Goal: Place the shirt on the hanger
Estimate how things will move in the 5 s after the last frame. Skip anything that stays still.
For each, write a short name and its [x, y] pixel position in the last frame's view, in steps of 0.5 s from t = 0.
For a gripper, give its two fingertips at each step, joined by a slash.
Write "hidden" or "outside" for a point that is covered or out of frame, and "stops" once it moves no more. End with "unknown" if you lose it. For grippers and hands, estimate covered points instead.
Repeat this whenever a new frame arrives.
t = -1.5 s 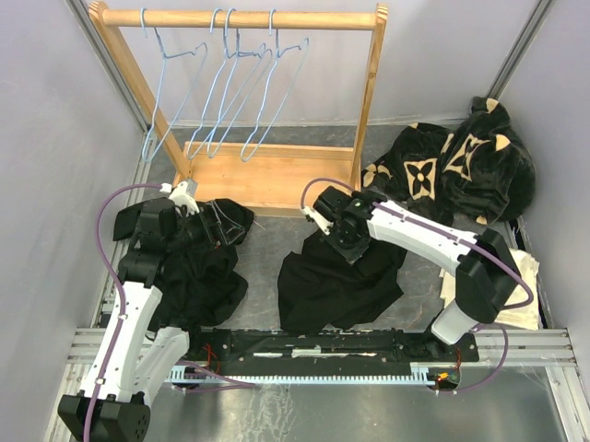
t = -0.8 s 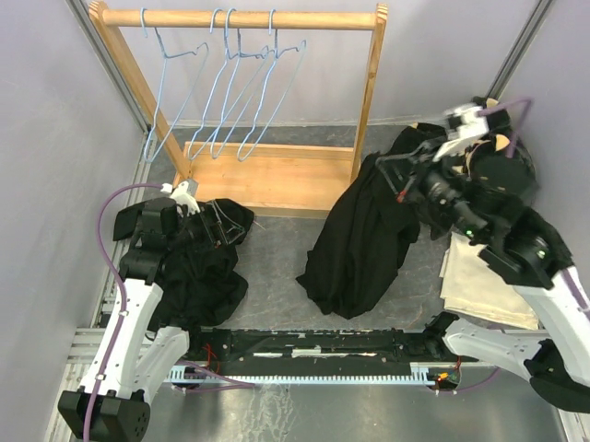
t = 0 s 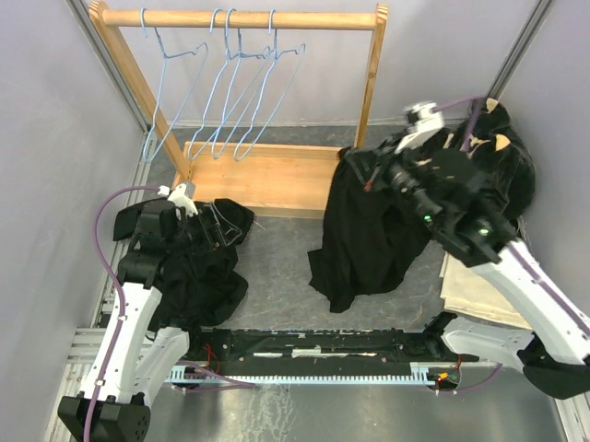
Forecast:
black shirt with white label: [369, 230] [357, 240] [346, 249] [336, 257] [336, 257] [336, 257] [338, 255] [343, 255] stops
robot's left gripper: [220, 236]/[240, 231] [220, 237]/[240, 231] [220, 239]/[241, 231] [224, 243]/[244, 234] [228, 245]/[246, 236] [229, 246]/[247, 237] [228, 246]/[246, 237] [233, 243]/[254, 236] [242, 237]/[262, 231] [253, 241]/[273, 234] [261, 241]/[277, 234]
robot's right gripper: [350, 152]/[350, 152] [267, 243]/[289, 228] [313, 243]/[338, 219] [315, 240]/[335, 217] [303, 229]/[316, 208] [304, 221]/[313, 206] [320, 216]/[320, 216] [329, 211]/[329, 211] [332, 218]/[332, 218] stops

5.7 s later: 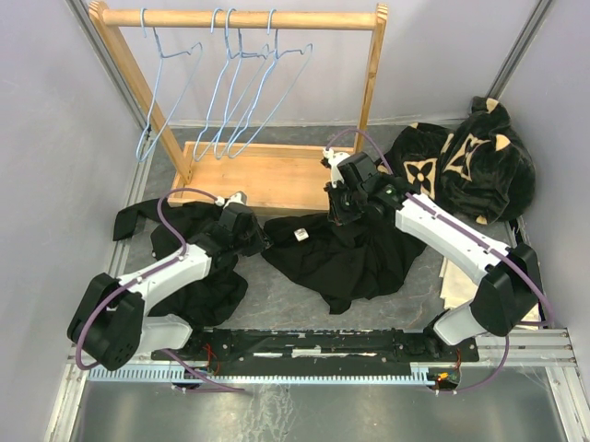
black shirt with white label: [344, 255] [345, 254] [344, 256] [344, 256] [345, 256] [348, 257] [354, 250] [365, 225] [376, 200] [392, 176] [411, 157]
robot's left gripper: [269, 242]/[271, 242] [285, 241]/[285, 241] [275, 250]/[275, 250] [273, 251]/[273, 251] [272, 252]/[272, 252] [275, 251]/[275, 251] [308, 262]/[308, 262] [337, 226]/[337, 226] [358, 145]/[358, 145] [368, 78]/[368, 78] [370, 54]/[370, 54]
robot's right gripper: [333, 216]/[333, 216] [341, 222]/[341, 222] [332, 235]/[337, 232] [328, 233]/[333, 229] [334, 230]/[334, 230] [342, 235]/[342, 235] [374, 232]/[374, 232] [407, 185]/[407, 185] [434, 116]/[434, 116] [478, 41]/[478, 41] [502, 4]/[502, 4]

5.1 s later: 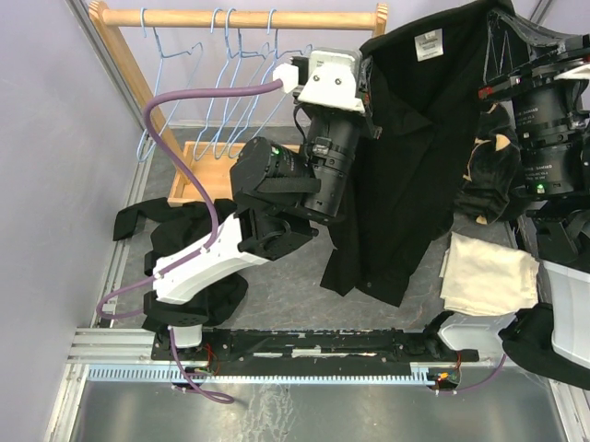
black shirt with white label: [413, 155] [383, 209] [368, 247] [365, 259] [362, 260] stops
robot's left gripper: [371, 56]/[371, 56] [355, 144]/[355, 144] [325, 226]/[325, 226] [320, 243]/[320, 243] [315, 250]/[315, 250] [310, 249]/[317, 251] [289, 252]/[307, 257] [266, 255]/[293, 258] [251, 258]/[281, 258] [240, 252]/[271, 252] [230, 240]/[263, 241]
robot's right gripper: [502, 6]/[502, 6] [439, 112]/[439, 112] [404, 194]/[404, 194] [390, 231]/[390, 231] [387, 241]/[387, 241] [379, 250]/[385, 250] [370, 243]/[401, 243] [369, 247]/[402, 244] [375, 233]/[410, 231] [346, 209]/[379, 210] [290, 148]/[320, 155]

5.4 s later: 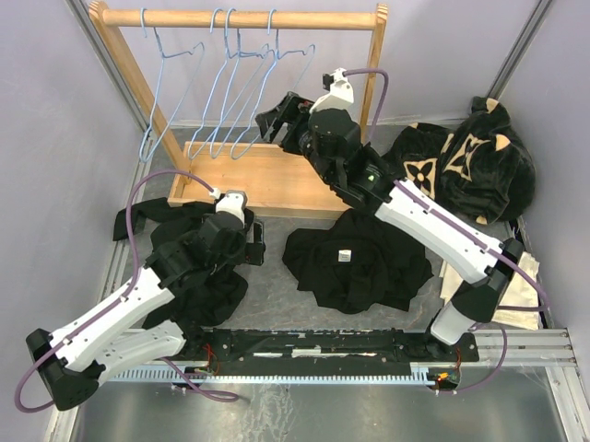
light blue wire hanger: [273, 92] [273, 92] [275, 86] [282, 77] [305, 83] [310, 127] [311, 176] [315, 201] [307, 210] [294, 211] [294, 209]
robot's left gripper: [231, 242]/[263, 247] [234, 242]/[265, 247] [235, 243]/[266, 248] [235, 244]/[266, 249] [231, 241]/[262, 246] [228, 239]/[259, 243] [230, 231]/[258, 237] [250, 220]/[275, 227] [281, 205]/[301, 210] [301, 205]/[311, 207] [309, 210]/[309, 210]
robot's right gripper: [261, 115]/[290, 123] [245, 102]/[266, 107] [250, 105]/[252, 105] [269, 83]/[269, 83] [289, 96]/[289, 96] [298, 142]/[298, 142] [309, 201]/[309, 201] [317, 242]/[317, 242] [310, 234]/[311, 234] [295, 242]/[295, 242] [291, 241]/[292, 240]

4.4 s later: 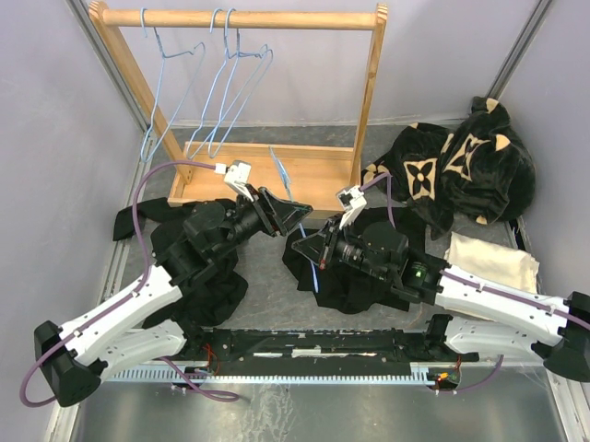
light blue wire hanger: [294, 212] [294, 209] [298, 214] [293, 228] [288, 236] [291, 243] [297, 257] [303, 271] [308, 281] [312, 285] [318, 288]
robot's left gripper: [300, 204]/[311, 207] [309, 209]/[309, 209] [308, 225]/[308, 225] [301, 243]/[301, 243] [295, 251]/[295, 251] [290, 255]/[290, 255] [294, 274]/[294, 274] [296, 285]/[296, 285] [298, 292]/[298, 292] [290, 300]/[290, 300] [290, 297]/[290, 298]
robot's right gripper: [295, 242]/[295, 242] [292, 241]/[292, 240] [303, 241]/[321, 233] [346, 241]/[370, 234] [352, 241]/[385, 222] [364, 245]/[392, 216] [363, 268]/[379, 228] [343, 277]/[348, 237] [330, 277]/[327, 246] [330, 279]/[328, 269] [333, 280]/[333, 280]

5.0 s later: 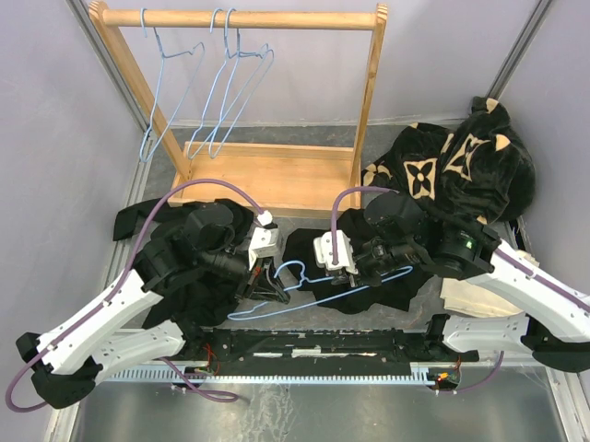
light blue wire hanger: [315, 289] [341, 279] [368, 247] [386, 235] [402, 222] [411, 225] [417, 241] [408, 264] [395, 274] [373, 266] [357, 248]
robot's left gripper: [289, 299]/[289, 299] [285, 265]/[288, 282] [262, 239]/[278, 253] [275, 255]/[297, 264] [294, 260]/[314, 264] [309, 268]/[320, 270] [312, 264]/[312, 264] [294, 252]/[294, 252] [301, 250]/[301, 250] [317, 250]/[317, 250] [326, 232]/[326, 232]
robot's right gripper: [332, 281]/[332, 281] [351, 274]/[351, 274] [383, 253]/[383, 253] [407, 232]/[407, 232] [411, 219]/[411, 219] [413, 228]/[413, 228] [426, 242]/[426, 242] [419, 267]/[419, 267] [408, 278]/[408, 278] [382, 263]/[382, 263] [359, 249]/[359, 249]

